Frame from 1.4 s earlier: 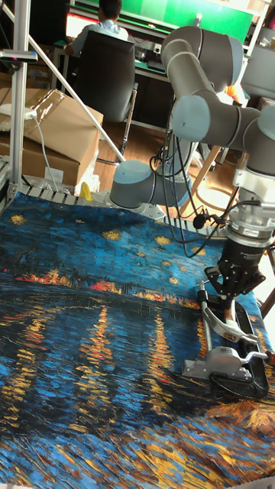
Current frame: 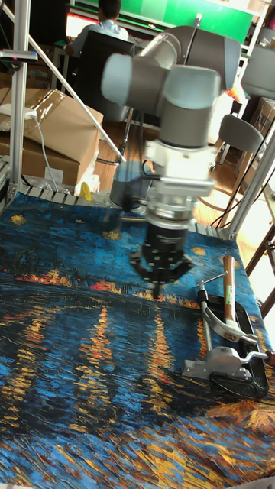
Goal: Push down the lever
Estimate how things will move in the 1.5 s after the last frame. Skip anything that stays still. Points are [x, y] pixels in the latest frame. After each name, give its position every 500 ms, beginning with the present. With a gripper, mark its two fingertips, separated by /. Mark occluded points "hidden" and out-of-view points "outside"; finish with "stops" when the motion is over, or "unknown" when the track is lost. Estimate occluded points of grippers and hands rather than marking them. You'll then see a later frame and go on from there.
black two-finger gripper: [153, 297]/[157, 298] [118, 298]/[123, 299] [111, 292]/[116, 293] [113, 286]/[117, 287]

